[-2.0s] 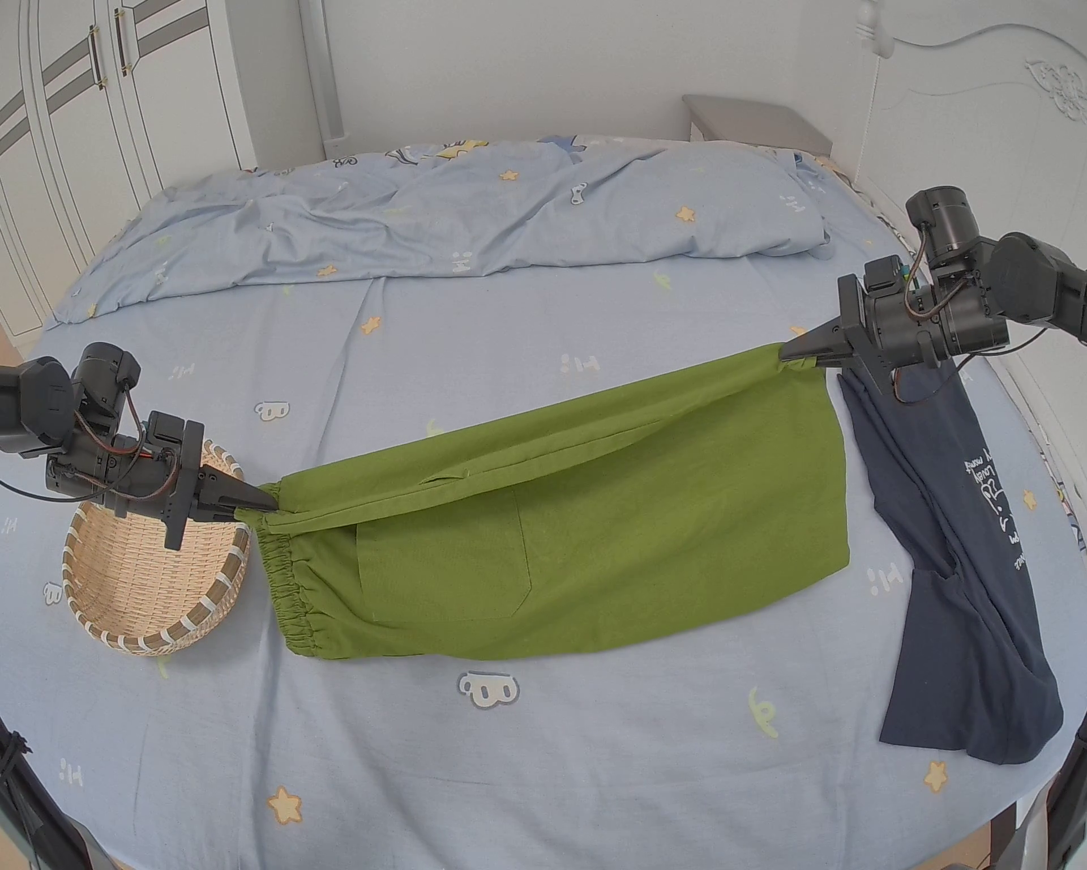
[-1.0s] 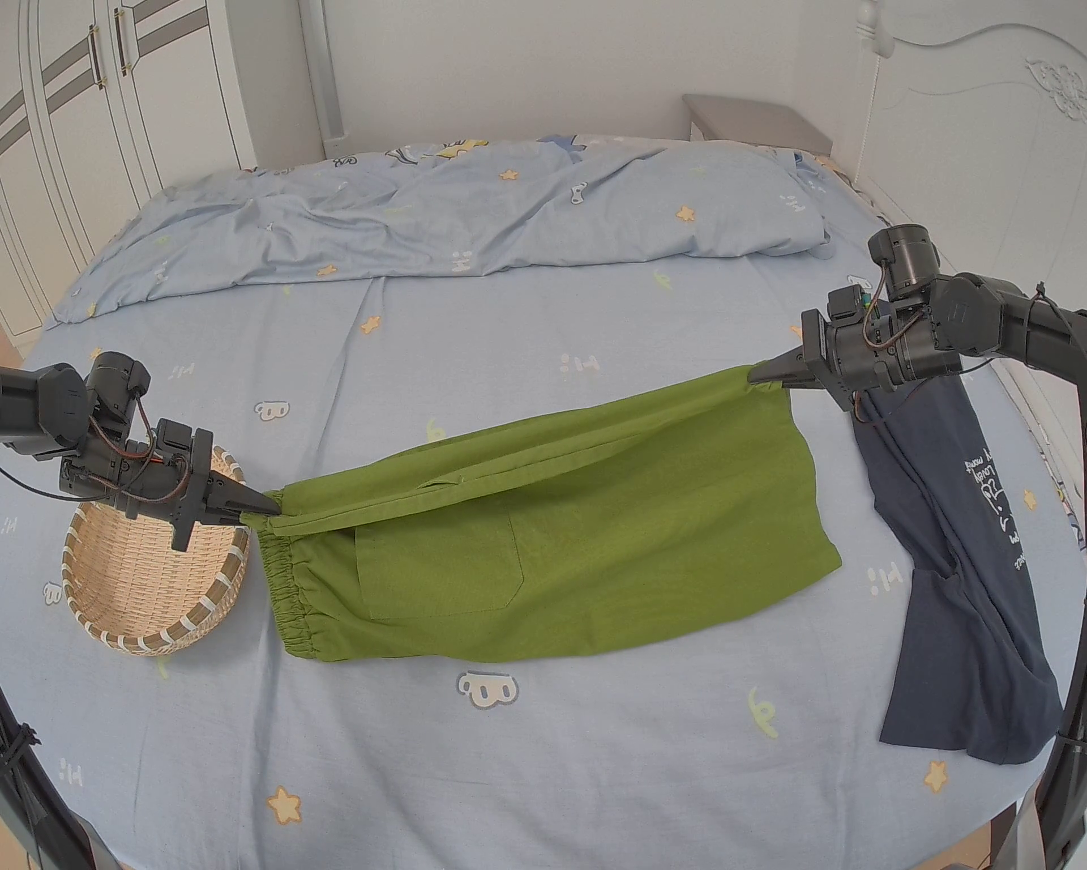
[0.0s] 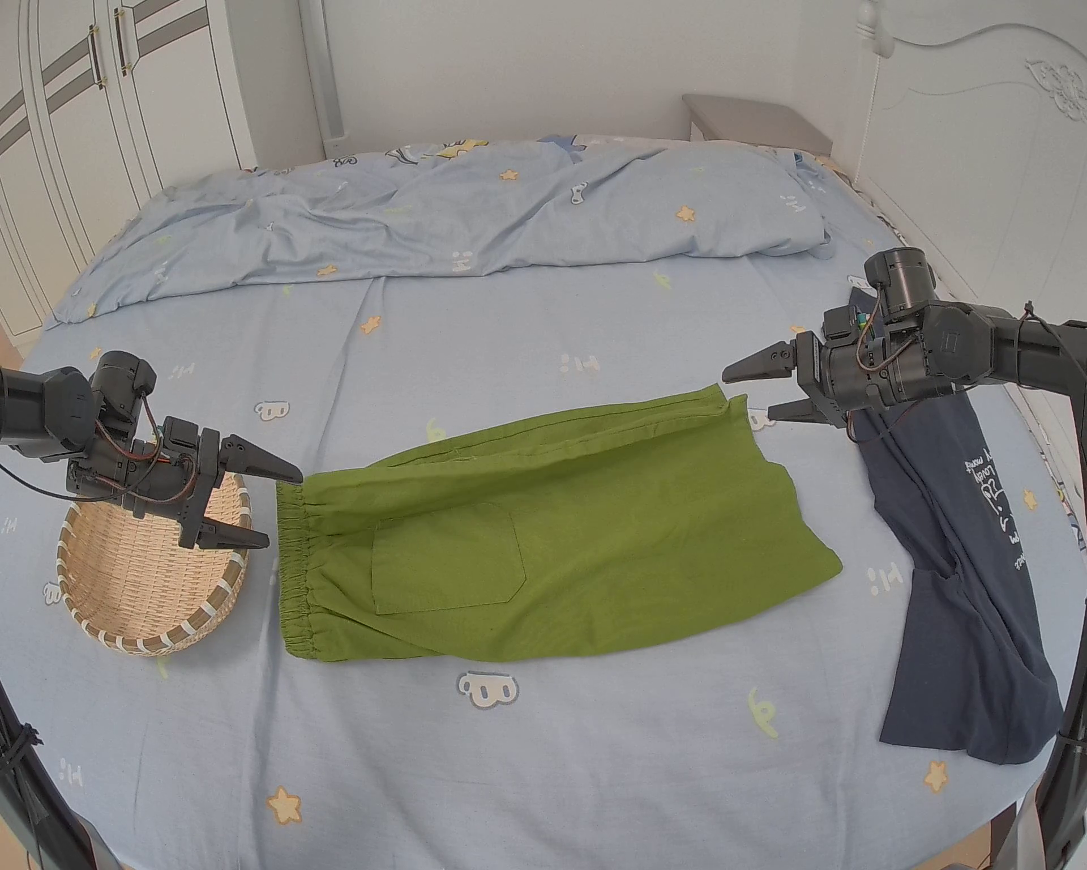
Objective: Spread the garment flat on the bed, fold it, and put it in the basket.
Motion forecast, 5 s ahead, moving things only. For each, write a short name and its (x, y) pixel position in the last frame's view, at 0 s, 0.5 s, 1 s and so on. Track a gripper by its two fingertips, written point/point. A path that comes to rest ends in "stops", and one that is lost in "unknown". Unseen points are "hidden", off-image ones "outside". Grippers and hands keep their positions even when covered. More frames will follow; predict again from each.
robot's left gripper: (263, 534)/(293, 474) (280, 559)/(312, 513) (295, 630)/(332, 618) (282, 642)/(329, 638) (294, 619)/(340, 606) (306, 609)/(348, 585) (317, 597)/(348, 564) (327, 571)/(331, 565) (322, 563)/(326, 556) stops
robot's right gripper: (722, 379)/(766, 413) (736, 425)/(777, 459) (775, 479)/(812, 513) (783, 499)/(820, 530) (783, 500)/(819, 531) (782, 499)/(819, 530) (782, 498)/(819, 529) (789, 488)/(825, 521) (793, 499)/(832, 532) (769, 521)/(805, 553) (754, 517)/(783, 555)

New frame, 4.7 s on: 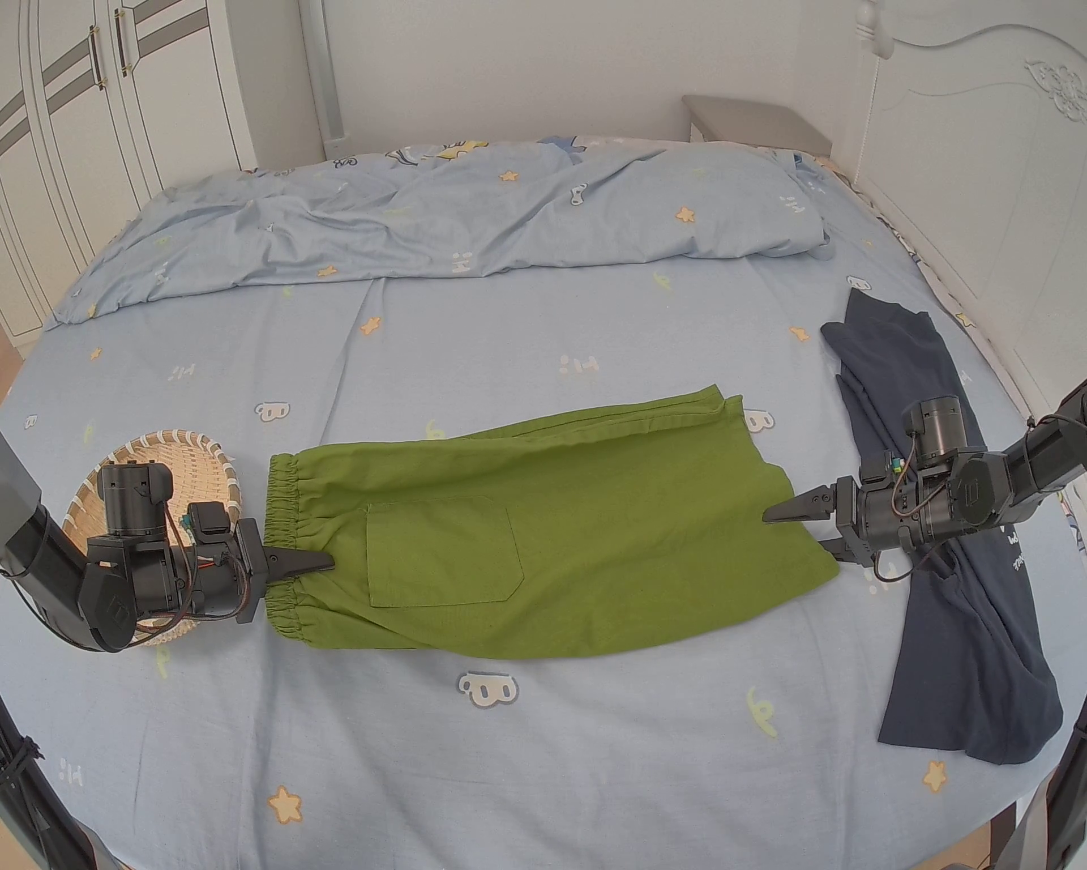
green shorts: (550, 528) (552, 529) (555, 544) (561, 616) (554, 668) (544, 715) (520, 741) (476, 736) (463, 730) (490, 723) (533, 723)
robot's left gripper: (320, 561)/(324, 554) (319, 561)/(323, 554) (321, 578)/(325, 570) (295, 620)/(299, 613) (285, 737)/(291, 734) (280, 745)/(285, 742) (250, 727)/(257, 725) (192, 689)/(201, 688) (188, 687)/(198, 689) (258, 650)/(272, 654) (399, 684)/(417, 689)
robot's right gripper: (759, 522)/(793, 556) (764, 529)/(775, 545) (786, 533)/(788, 537) (817, 608)/(819, 612) (830, 778)/(832, 779) (827, 776)/(847, 784) (871, 656)/(891, 669) (884, 595)/(903, 613) (883, 597)/(902, 615) (882, 600)/(901, 618) (876, 605)/(898, 622)

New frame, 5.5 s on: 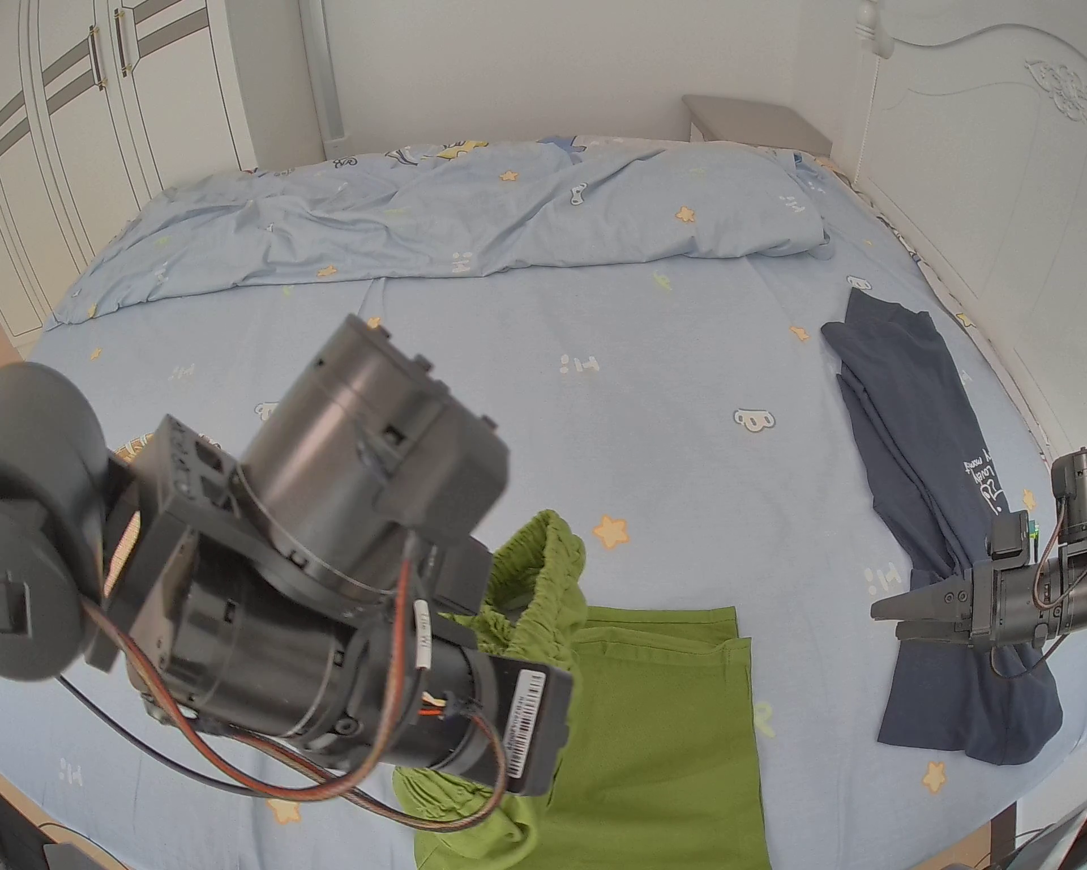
green shorts: (577, 729) (594, 743) (598, 744) (598, 744) (598, 744) (598, 744) (599, 744) (602, 744) (604, 744) (606, 741) (565, 713)
robot's left gripper: (537, 720)/(560, 725) (638, 751)/(672, 757) (690, 740)/(844, 715) (457, 696)/(561, 676) (435, 689)/(495, 678) (418, 692)/(467, 673) (421, 697)/(471, 679) (441, 722)/(493, 710) (486, 747)/(540, 747) (531, 758)/(545, 759) (511, 713)/(516, 711)
robot's right gripper: (870, 611)/(893, 629) (862, 621)/(887, 638) (859, 625)/(884, 642) (839, 657)/(864, 662) (699, 758)/(749, 719) (600, 831)/(671, 791) (653, 860)/(716, 827) (659, 861)/(721, 832) (684, 823)/(744, 806) (696, 798)/(746, 782) (763, 638)/(799, 656)

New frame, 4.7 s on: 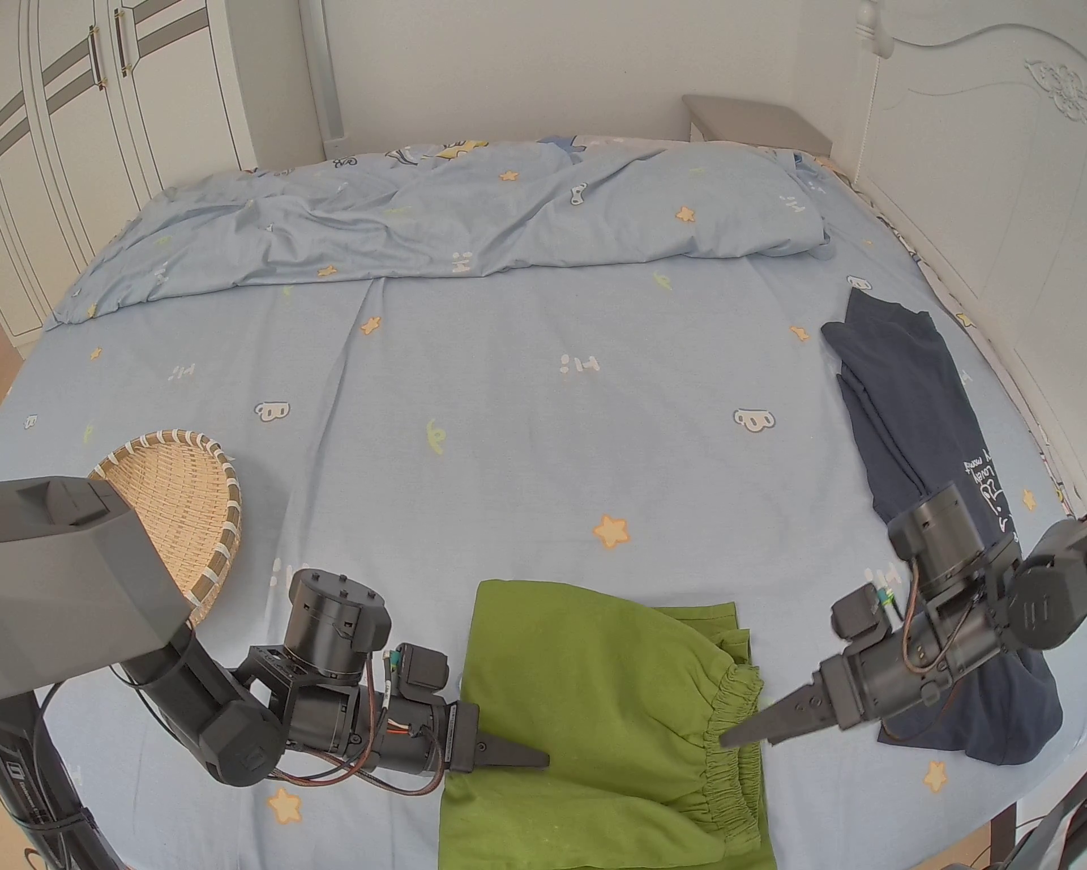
green shorts: (606, 739) (537, 695) (433, 605) (443, 627) (459, 579) (409, 488) (306, 425) (273, 501) (284, 527) stops
robot's left gripper: (535, 752)/(541, 752) (483, 684)/(489, 681) (397, 561)/(402, 557) (409, 576)/(414, 572) (450, 569)/(456, 567) (372, 376)/(377, 371) (241, 337)/(244, 332) (207, 467)/(211, 463) (222, 552)/(226, 548) (244, 584)/(249, 580) (203, 584)/(261, 539)
robot's right gripper: (718, 742)/(763, 735) (785, 605)/(818, 630) (804, 581)/(835, 613) (803, 584)/(834, 614) (807, 582)/(836, 612) (808, 583)/(837, 611) (803, 592)/(833, 618) (797, 605)/(827, 628) (792, 615)/(823, 635) stops

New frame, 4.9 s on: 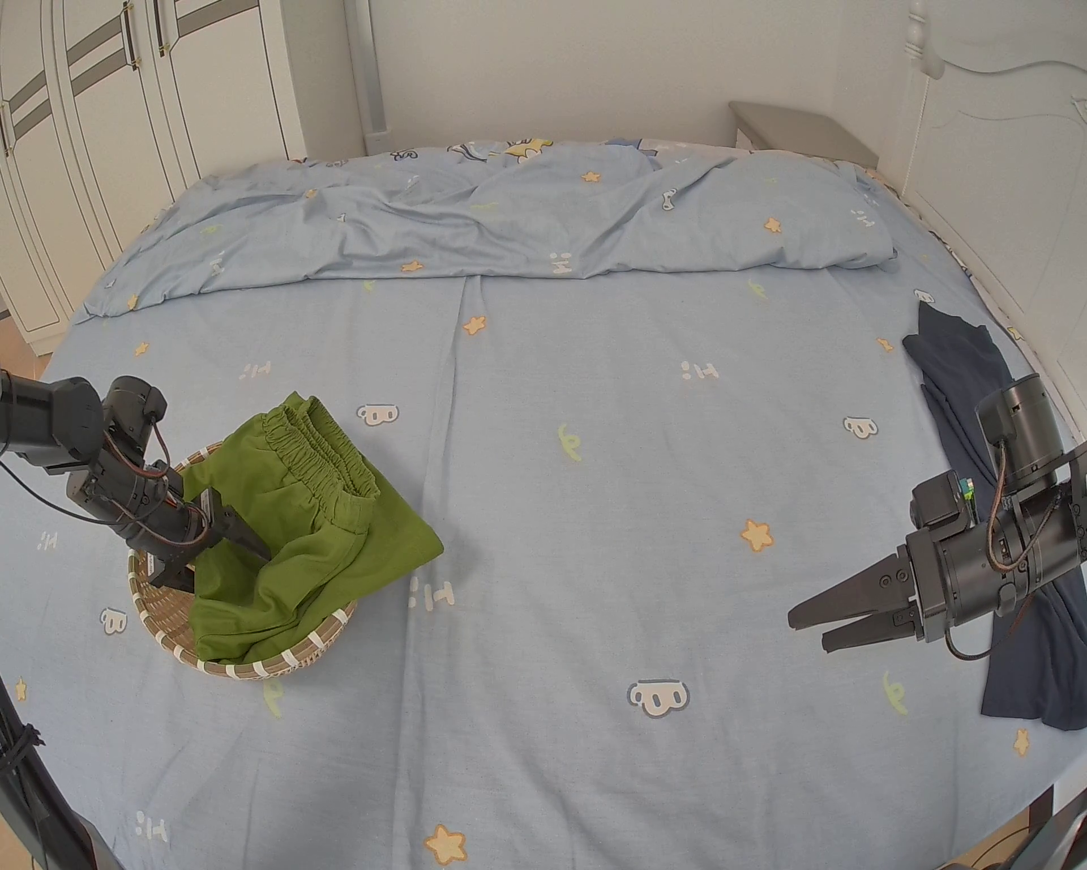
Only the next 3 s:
robot's left gripper: (217, 586)/(263, 551) (161, 540)/(223, 488) (76, 602)/(134, 562) (55, 758)/(89, 753) (38, 727)/(108, 764) (48, 730)/(124, 771) (49, 730)/(124, 771)
robot's right gripper: (788, 620)/(820, 639) (799, 625)/(834, 630) (881, 697)/(921, 651) (955, 787)/(996, 719) (974, 802)/(1022, 735) (1004, 741)/(1062, 693) (1025, 723)/(1082, 687)

